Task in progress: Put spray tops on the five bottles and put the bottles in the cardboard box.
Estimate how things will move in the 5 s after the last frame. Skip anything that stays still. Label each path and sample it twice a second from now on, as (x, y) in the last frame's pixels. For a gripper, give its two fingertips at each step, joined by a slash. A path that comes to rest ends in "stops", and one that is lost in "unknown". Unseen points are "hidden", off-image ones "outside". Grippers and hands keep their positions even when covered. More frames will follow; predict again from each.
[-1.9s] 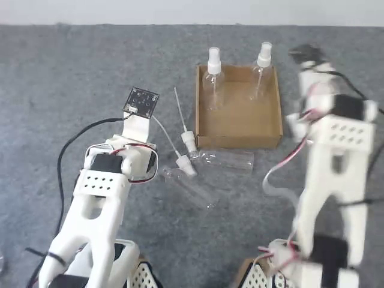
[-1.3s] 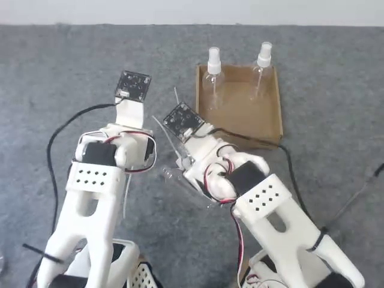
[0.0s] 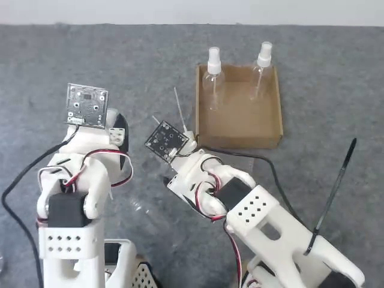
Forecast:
clear plastic bottle: (175, 167) (175, 167) (171, 167) (165, 165) (163, 164) (167, 161) (172, 157) (174, 155) stops
white spray top: (111, 141) (111, 141) (101, 111) (99, 91) (118, 101) (135, 110) (153, 119) (164, 127) (167, 131) (169, 132) (171, 133)
clear plastic bottle: (160, 224) (146, 236) stops
left gripper: (104, 115)/(119, 114) (104, 115)/(119, 114) (86, 89)/(104, 84) (77, 69)/(96, 61) (99, 78)/(117, 73) (121, 90)/(138, 87) (142, 101)/(160, 102) (150, 103)/(170, 106) (138, 91)/(163, 97) (139, 96)/(163, 102) (140, 101)/(163, 108)
right gripper: (164, 178)/(185, 157) (164, 178)/(185, 157) (159, 179)/(181, 157) (153, 177)/(176, 154) (150, 176)/(173, 151) (154, 171)/(175, 145) (157, 167)/(177, 140) (158, 162)/(178, 137) (155, 156)/(179, 137) stops

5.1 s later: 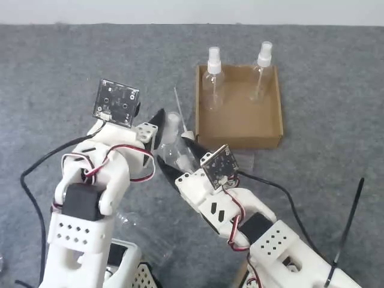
clear plastic bottle: (176, 154) (175, 154) (177, 150) (191, 133) (205, 116) (200, 114) (196, 116) (223, 115) (250, 94) (230, 95) (224, 104)
white spray top: (172, 133) (170, 133) (171, 129) (187, 108) (203, 87) (197, 84) (194, 87) (224, 89) (255, 71) (233, 72) (227, 82)
left gripper: (140, 102)/(163, 109) (142, 99)/(165, 105) (144, 99)/(167, 105) (148, 111)/(174, 120) (153, 124)/(180, 134) (160, 131)/(189, 148) (167, 134)/(197, 156) (162, 132)/(187, 144) (146, 124)/(149, 125) stops
right gripper: (157, 155)/(182, 137) (157, 157)/(180, 138) (159, 154)/(183, 136) (173, 133)/(200, 118) (187, 112)/(218, 100) (181, 111)/(213, 99) (178, 115)/(210, 103) (205, 111)/(238, 101) (236, 87)/(265, 83) (216, 85)/(243, 81) (212, 96)/(238, 91)

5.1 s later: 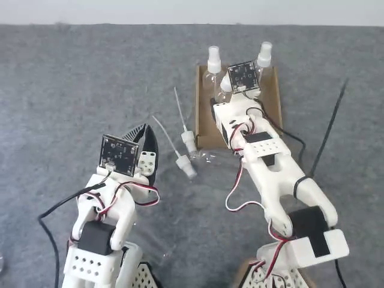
right gripper: (212, 98)/(238, 94) (212, 98)/(238, 94) (207, 101)/(233, 96) (205, 101)/(233, 97) (205, 103)/(234, 98) (205, 105)/(234, 99) (207, 108)/(236, 101) (204, 137)/(231, 124) (201, 178)/(222, 156) (210, 172)/(229, 152) (212, 173)/(228, 152)

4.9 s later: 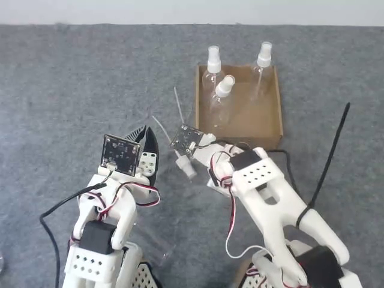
clear plastic bottle: (220, 160) (217, 167) (214, 175) (211, 182) (250, 176) (330, 172) (330, 175) (330, 176) stops
white spray top: (185, 128) (185, 128) (185, 128) (185, 128) (185, 128) (185, 128) (185, 128) (165, 138) (142, 153) (137, 159) (139, 159)
white spray top: (178, 154) (175, 155) (171, 157) (167, 159) (170, 158) (170, 158) (170, 158) (163, 165) (154, 179) (152, 184) (152, 184)
left gripper: (146, 125)/(149, 127) (146, 125)/(149, 127) (146, 125)/(149, 127) (146, 125)/(149, 127) (137, 122)/(141, 122) (143, 118)/(156, 120) (160, 118)/(175, 121) (150, 124)/(162, 126) (125, 139)/(140, 141) (120, 148)/(138, 153) (127, 148)/(143, 161)
right gripper: (212, 172)/(229, 151) (210, 178)/(225, 159) (209, 184)/(222, 167) (208, 190)/(219, 175) (250, 187)/(263, 174) (322, 184)/(341, 176) (321, 184)/(340, 176) stops

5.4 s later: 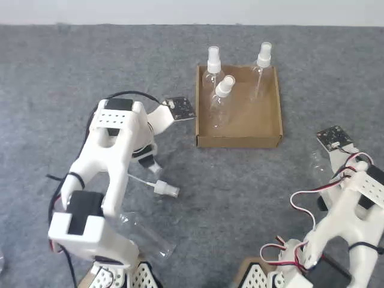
clear plastic bottle: (326, 178) (329, 179) (330, 179) (331, 179) (331, 179) (331, 179) (331, 179) (331, 179) (331, 179) (331, 181) (335, 183)
left gripper: (133, 149)/(147, 167) (139, 151)/(151, 167) (139, 151)/(149, 170) (138, 151)/(148, 170) (137, 150)/(150, 165) (134, 148)/(152, 160) (133, 146)/(149, 161) (136, 147)/(149, 161) (136, 146)/(153, 157) (139, 146)/(153, 157) (133, 141)/(144, 149)
right gripper: (319, 187)/(337, 178) (321, 188)/(339, 179) (321, 188)/(340, 179) (322, 188)/(340, 179) (322, 188)/(340, 179) (322, 188)/(340, 179) (322, 188)/(340, 179) (322, 188)/(340, 179) (322, 188)/(340, 179) (322, 190)/(341, 181) (326, 192)/(345, 183)

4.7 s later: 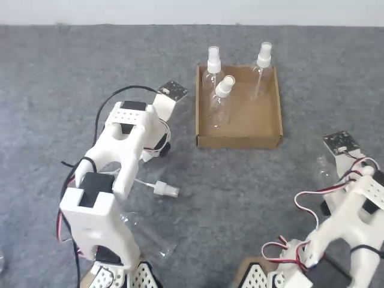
white spray top: (134, 160) hidden hidden hidden hidden (128, 170) stops
left gripper: (141, 148)/(152, 158) (127, 137)/(139, 143) (114, 123)/(128, 127) (122, 136)/(137, 139) (126, 142)/(140, 145) (128, 145)/(142, 148) stops
right gripper: (323, 191)/(341, 182) (328, 193)/(347, 184) (328, 194)/(349, 184) (326, 189)/(352, 176) (314, 191)/(342, 178) (309, 188)/(337, 176) (314, 178)/(341, 167) (320, 168)/(344, 159) (326, 159)/(349, 151) (332, 152)/(355, 144) (339, 144)/(361, 136)

